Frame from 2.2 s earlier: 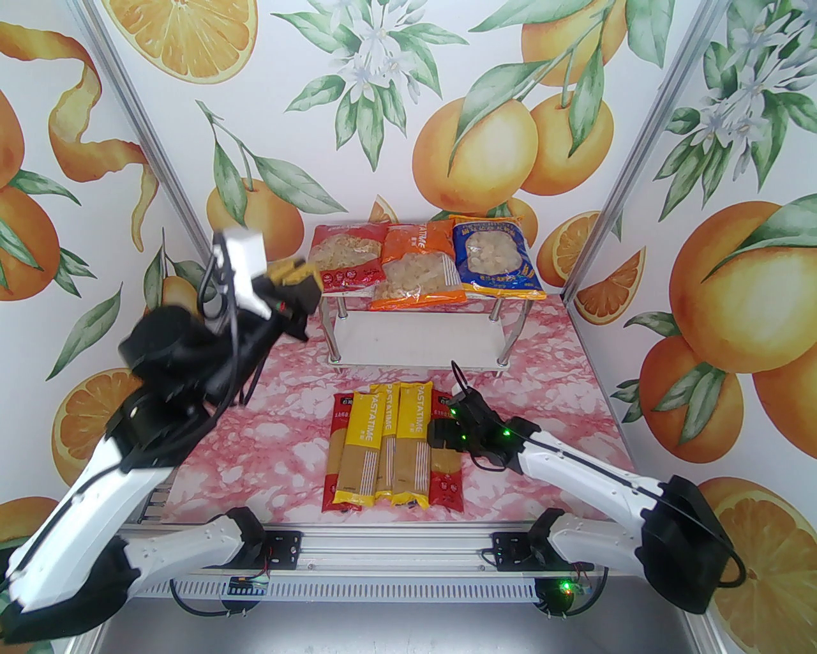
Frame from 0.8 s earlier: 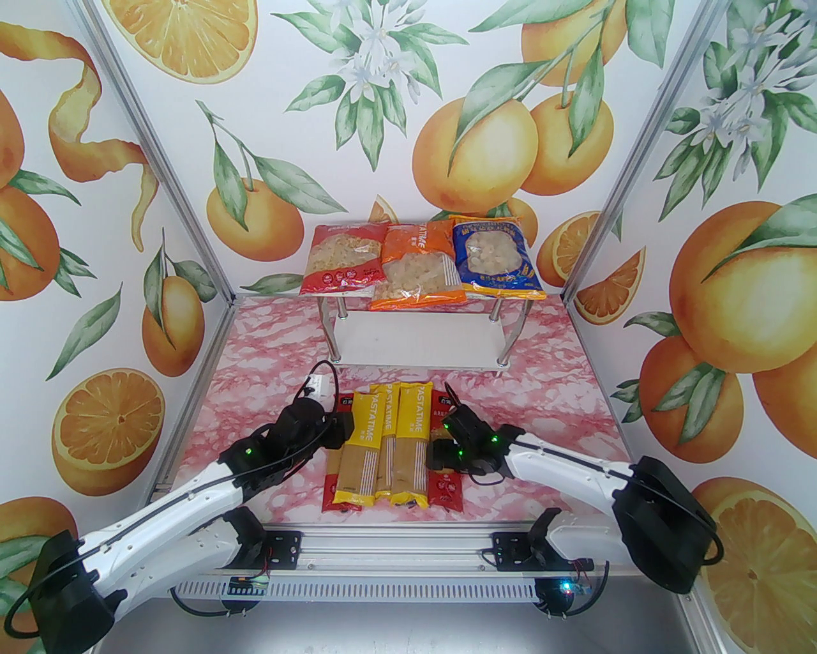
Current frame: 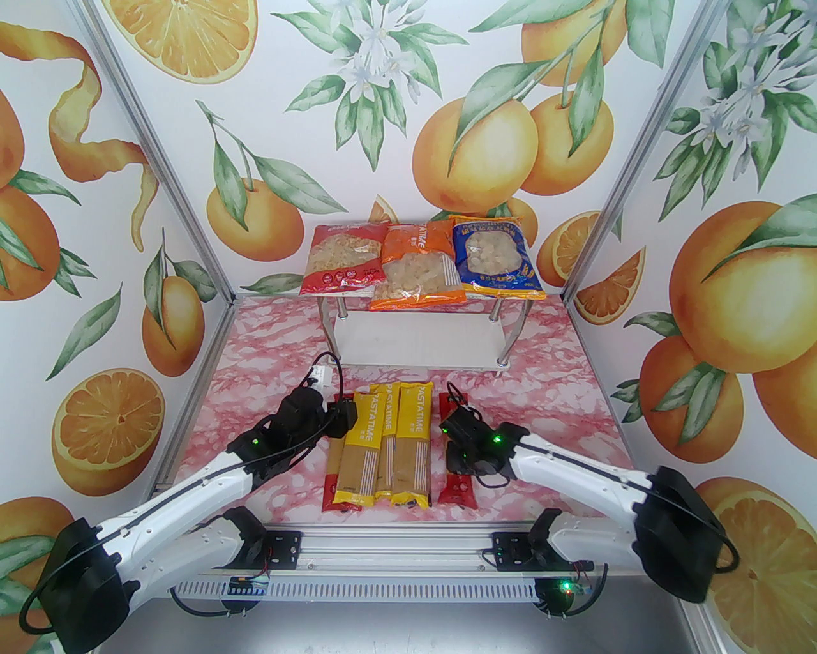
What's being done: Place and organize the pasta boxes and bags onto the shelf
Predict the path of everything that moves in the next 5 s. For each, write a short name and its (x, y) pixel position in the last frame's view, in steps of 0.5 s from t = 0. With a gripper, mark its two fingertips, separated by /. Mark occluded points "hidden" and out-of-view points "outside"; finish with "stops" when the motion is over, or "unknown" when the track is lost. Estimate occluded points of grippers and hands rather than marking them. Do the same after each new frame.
red spaghetti bag: (457, 450) (466, 438) (467, 431) (465, 432) (465, 433) (465, 428) (478, 428) (485, 403) (476, 360) (478, 338) (483, 338)
right gripper: (448, 464)/(467, 464) (458, 452)/(477, 452) (458, 448)/(477, 448) (448, 450)/(476, 450) (444, 452)/(478, 452) (451, 452)/(475, 452) (468, 455)/(487, 455) (476, 434)/(497, 434) (467, 384)/(486, 384) (467, 360)/(486, 360) (463, 356)/(490, 356)

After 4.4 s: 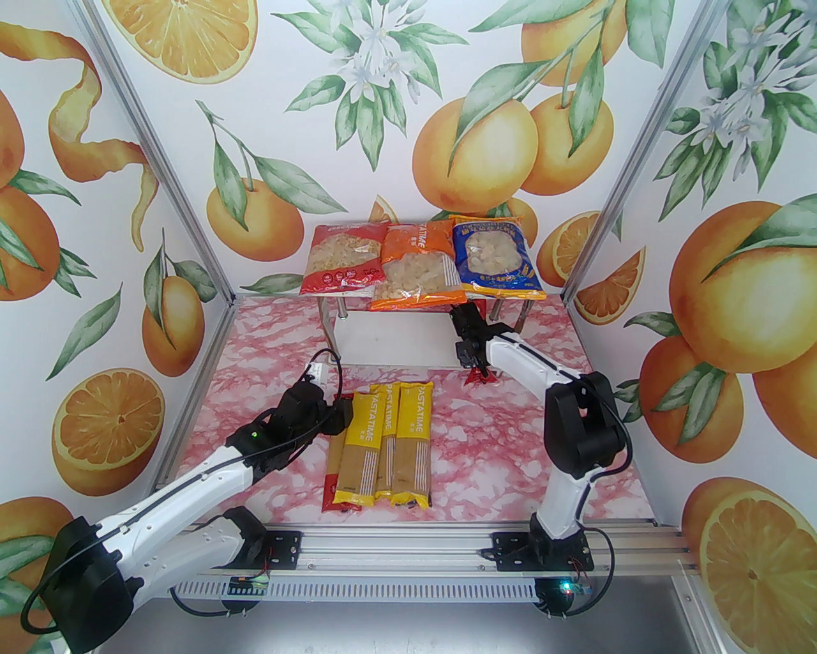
red spaghetti bag: (342, 452) (342, 452) (342, 452) (342, 452) (342, 452) (346, 448) (344, 447) (331, 435) (368, 421) (398, 422) (424, 428)
left gripper: (349, 424)/(331, 422) (346, 426)/(328, 423) (343, 430)/(325, 427) (338, 443)/(318, 440) (340, 456)/(318, 454) (347, 455)/(328, 453) (345, 450)/(331, 448) (330, 437)/(317, 435) (364, 420)/(352, 418) (398, 416)/(386, 414) (428, 416)/(415, 414)
right gripper: (467, 360)/(485, 360) (464, 357)/(489, 357) (463, 354)/(492, 354) (458, 370)/(484, 370) (444, 399)/(468, 399) (440, 407)/(464, 407) (440, 407)/(465, 407) (441, 410)/(466, 410) (450, 419)/(474, 419) (453, 427)/(477, 427) (453, 434)/(478, 434)

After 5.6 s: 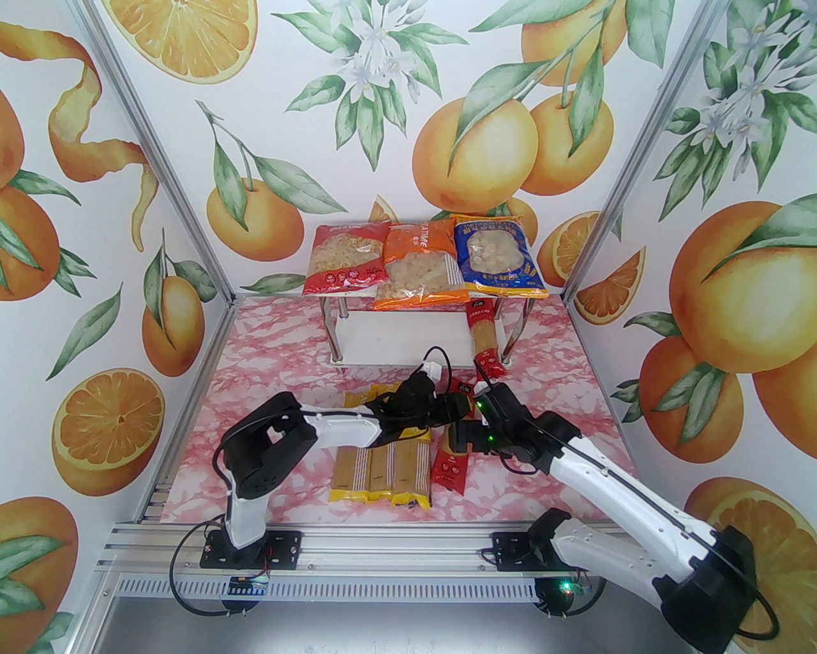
red spaghetti bag: (454, 436) (454, 436) (453, 436) (456, 436) (458, 437) (453, 427) (465, 427) (465, 401) (461, 364) (459, 345) (458, 340)
left gripper: (465, 415)/(451, 414) (440, 413)/(425, 412) (415, 411)/(399, 411) (403, 413)/(386, 413) (402, 413)/(384, 413) (400, 411)/(382, 411) (397, 411)/(379, 411) (388, 409)/(370, 409) (379, 413)/(361, 413) (374, 416)/(356, 416) (372, 421)/(354, 421)
right gripper: (454, 443)/(479, 443) (445, 449)/(472, 450) (435, 455)/(466, 456) (438, 464)/(468, 465) (440, 467)/(472, 467) (445, 460)/(466, 460) (460, 462)/(480, 462) (460, 437)/(480, 437) (455, 394)/(475, 394) (453, 372)/(472, 372) (453, 363)/(471, 363)

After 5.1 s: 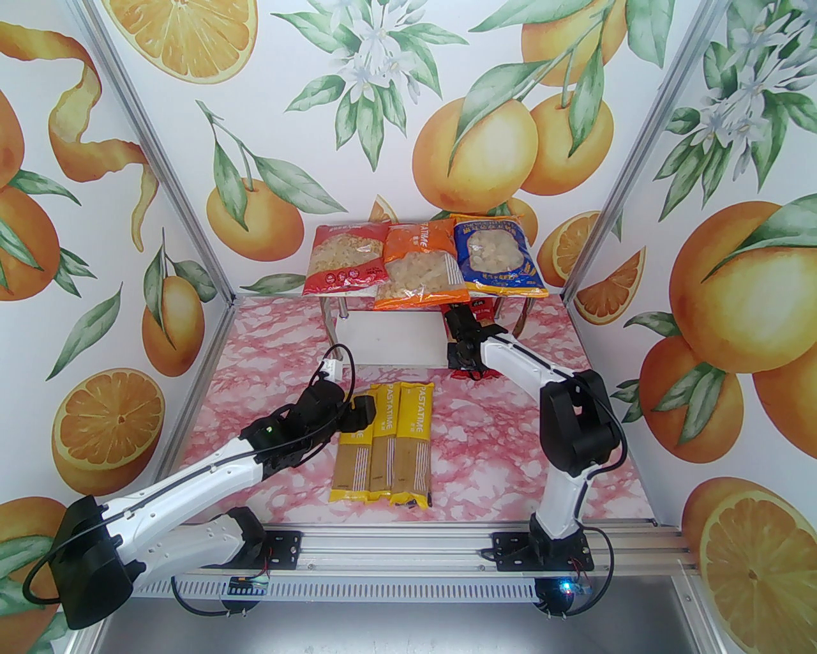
yellow spaghetti bag: (412, 443) (412, 443) (412, 443) (412, 443) (412, 443) (412, 443) (415, 440) (417, 434) (420, 424) (423, 414) (426, 393)
left gripper: (371, 422)/(354, 422) (369, 427)/(351, 427) (363, 441)/(343, 441) (366, 450)/(345, 450) stops
right gripper: (453, 361)/(471, 361) (442, 358)/(472, 358) (451, 364)/(475, 365) (421, 448)/(446, 448) (407, 455)/(437, 455) (393, 462)/(429, 462) (404, 459)/(430, 459) (411, 454)/(431, 454) (415, 444)/(434, 444) (418, 435)/(437, 435) (420, 415)/(439, 415)

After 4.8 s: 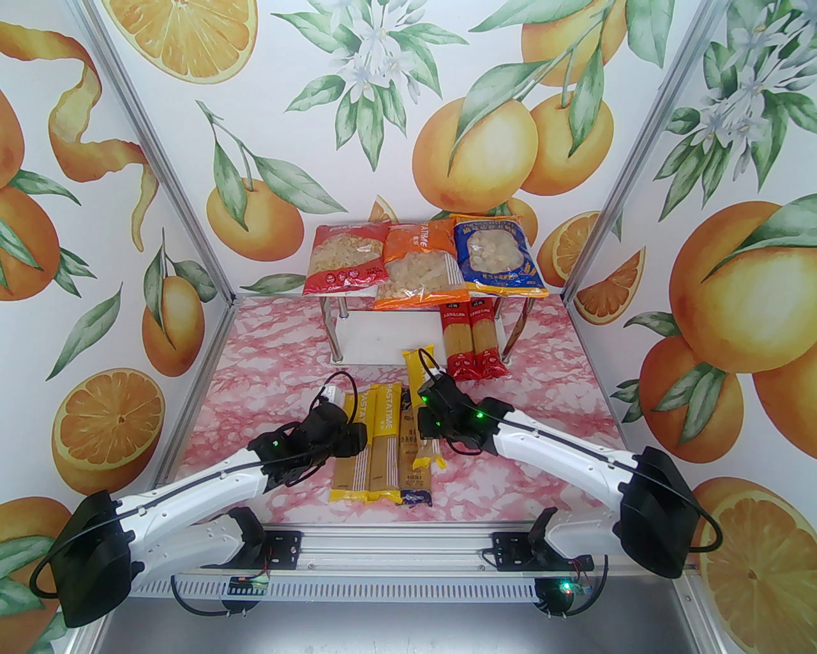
yellow spaghetti bag: (425, 407) (428, 369) (431, 349) (434, 340) stops
left gripper: (363, 448)/(341, 448) (363, 447)/(341, 447) (363, 446)/(341, 446) (361, 445)/(340, 445) (361, 445)/(340, 445) (361, 445)/(340, 445) (374, 427)/(352, 427) (372, 448)/(343, 448) (370, 466)/(336, 465) (370, 466)/(341, 464) (369, 465)/(345, 464)
right gripper: (420, 429)/(439, 429) (420, 392)/(439, 392) (424, 364)/(442, 364) (426, 351)/(444, 351) (420, 346)/(449, 347) (424, 346)/(451, 349) (445, 366)/(468, 370) (448, 393)/(472, 396) (451, 414)/(475, 416) stops

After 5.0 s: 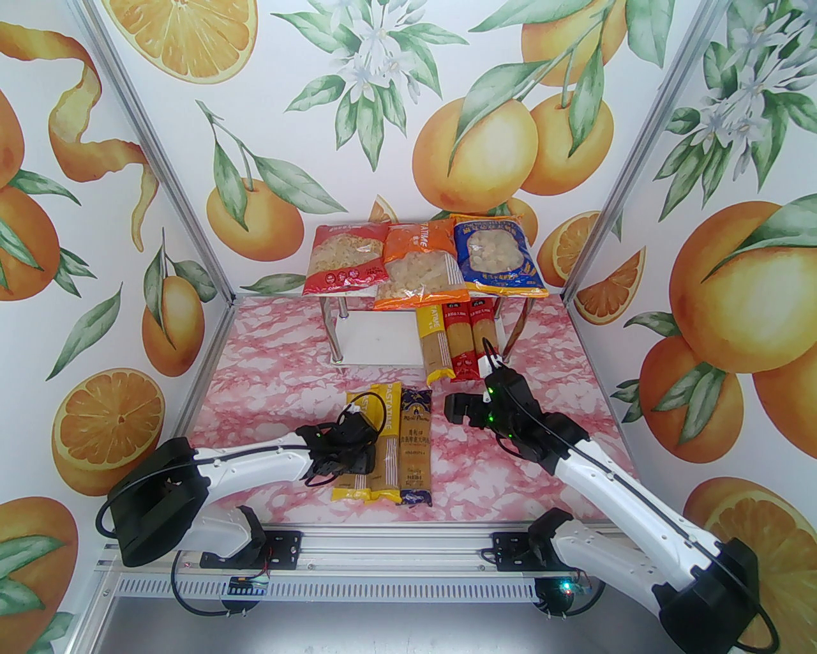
yellow spaghetti bag: (355, 445) (350, 443) (351, 408) (392, 355) (403, 339) (406, 340) stops
left gripper: (369, 465)/(345, 464) (359, 464)/(338, 462) (359, 433)/(340, 432) (400, 372)/(382, 371) (412, 353)/(394, 353) (419, 353)/(393, 353) (424, 349)/(396, 349) (426, 345)/(397, 345) (426, 344)/(397, 344) (421, 347)/(393, 347) (419, 346)/(391, 346)
right gripper: (449, 414)/(474, 416) (449, 414)/(474, 416) (449, 414)/(474, 416) (452, 419)/(476, 421) (460, 416)/(484, 419) (462, 415)/(486, 418) (463, 415)/(488, 418) (465, 416)/(489, 419) (467, 400)/(490, 405) (449, 382)/(472, 387) (443, 372)/(466, 377)

